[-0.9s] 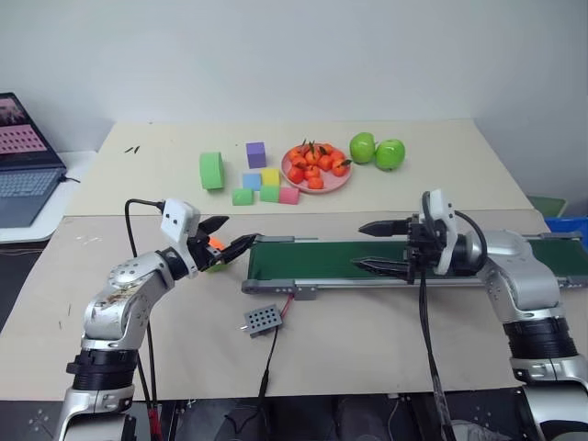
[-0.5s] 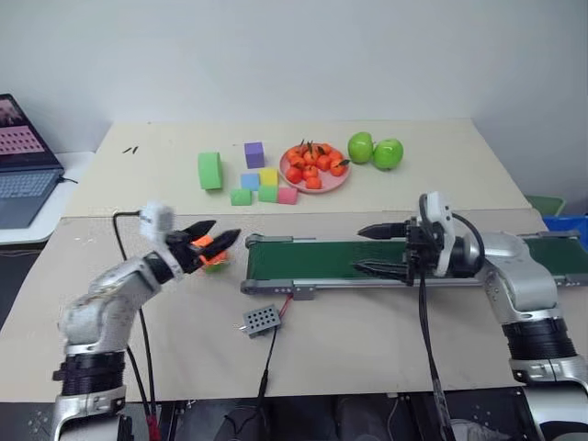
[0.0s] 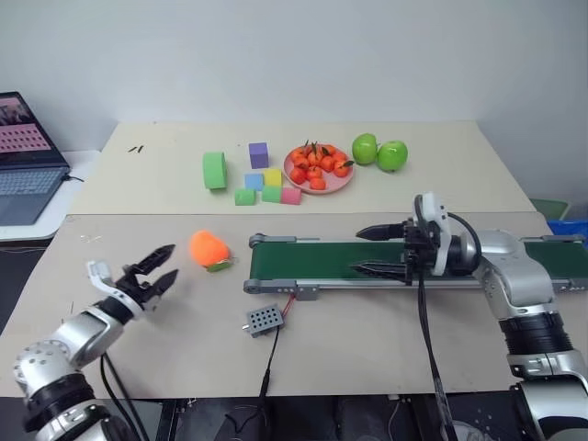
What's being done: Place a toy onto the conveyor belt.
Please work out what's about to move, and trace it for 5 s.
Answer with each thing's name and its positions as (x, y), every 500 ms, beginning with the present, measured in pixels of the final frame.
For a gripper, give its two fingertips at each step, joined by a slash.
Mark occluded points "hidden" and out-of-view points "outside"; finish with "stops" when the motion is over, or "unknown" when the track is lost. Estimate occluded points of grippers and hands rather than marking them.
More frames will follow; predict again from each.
orange plush toy: (210, 251) (210, 251) (210, 251) (210, 249) (182, 220) (217, 212) (265, 224) (277, 253) (282, 255) (326, 255) (377, 256)
left gripper: (175, 245)/(178, 270) (198, 248)/(202, 276) (206, 240)/(209, 270) (218, 248)/(217, 264) (194, 225)/(194, 233) (218, 214)/(217, 221) (255, 218)/(252, 225) (269, 240)/(266, 246) (279, 234)/(269, 257) (261, 202)/(270, 236) (261, 204)/(278, 241)
right gripper: (356, 234)/(349, 266) (358, 232)/(351, 264) (361, 233)/(355, 265) (363, 233)/(358, 266) (365, 233)/(359, 266) (362, 231)/(357, 263) (360, 229)/(355, 261) (362, 227)/(356, 259) (364, 230)/(356, 262) (366, 230)/(358, 262) (371, 227)/(364, 261)

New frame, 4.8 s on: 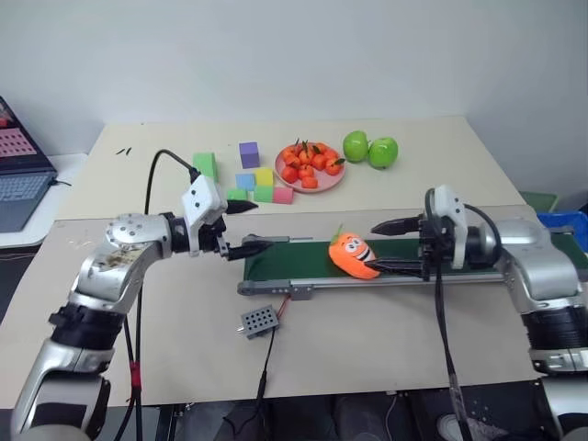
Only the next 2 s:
orange plush toy: (354, 255) (411, 256) (469, 256) (518, 255) hidden
left gripper: (258, 205)/(275, 243) (265, 203)/(282, 240) (272, 201)/(289, 237) (274, 192)/(292, 227) (273, 188)/(292, 224)
right gripper: (370, 231)/(363, 264) (372, 221)/(366, 256) (374, 212)/(370, 249) stops

